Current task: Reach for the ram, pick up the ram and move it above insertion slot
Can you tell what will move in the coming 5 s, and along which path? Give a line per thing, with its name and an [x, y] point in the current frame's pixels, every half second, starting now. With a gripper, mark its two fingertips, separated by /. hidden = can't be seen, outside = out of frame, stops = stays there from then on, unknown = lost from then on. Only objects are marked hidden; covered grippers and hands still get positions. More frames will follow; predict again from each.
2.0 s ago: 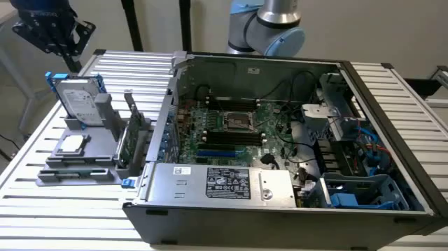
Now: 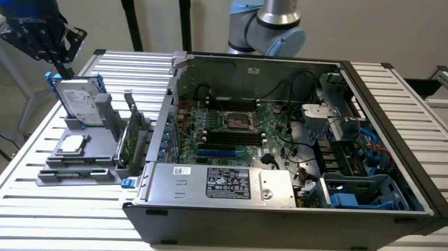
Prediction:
black two-finger gripper: [66, 78]/[71, 77] [58, 87]/[63, 85] [52, 95]/[57, 93] [47, 101]/[51, 100] [43, 107]/[48, 105] stops

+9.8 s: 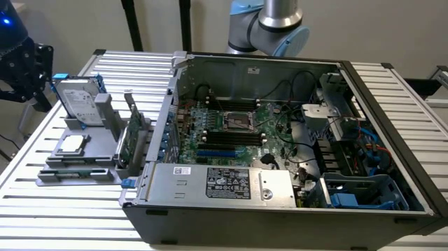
black two-finger gripper: [45, 112]/[48, 109] [45, 112]/[48, 110] [45, 112]/[48, 110] [45, 112]/[49, 110] [45, 113]/[49, 110] [43, 118]/[52, 109] [44, 122]/[53, 110] [46, 126]/[55, 114] [49, 130]/[57, 118] [51, 134]/[59, 121] [53, 138]/[61, 126]

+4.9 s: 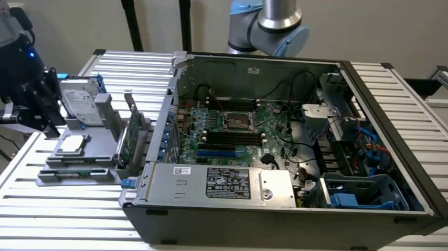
black two-finger gripper: [53, 137]/[60, 125] [55, 141]/[62, 129] [57, 145]/[63, 132] [58, 149]/[65, 136] [59, 154]/[66, 141] [59, 160]/[66, 147] [59, 165]/[66, 151] [62, 168]/[69, 155] [65, 171]/[71, 158] [67, 172]/[73, 160] [70, 174]/[75, 162]

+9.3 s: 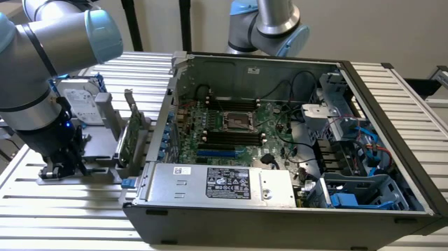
green RAM stick: [74, 174] [74, 172] [73, 171] [72, 169] [72, 168] [68, 163] [65, 157] [62, 151] [66, 144] [70, 137] [78, 130]
black two-finger gripper: [79, 175]/[81, 172] [78, 174]/[80, 171] [77, 172]/[78, 170] [76, 171]/[77, 168] [75, 170]/[76, 167] [72, 165]/[73, 162] [68, 159]/[70, 156] [65, 153]/[67, 150] [70, 146]/[72, 143] [74, 139]/[76, 137] [82, 133]/[84, 130]

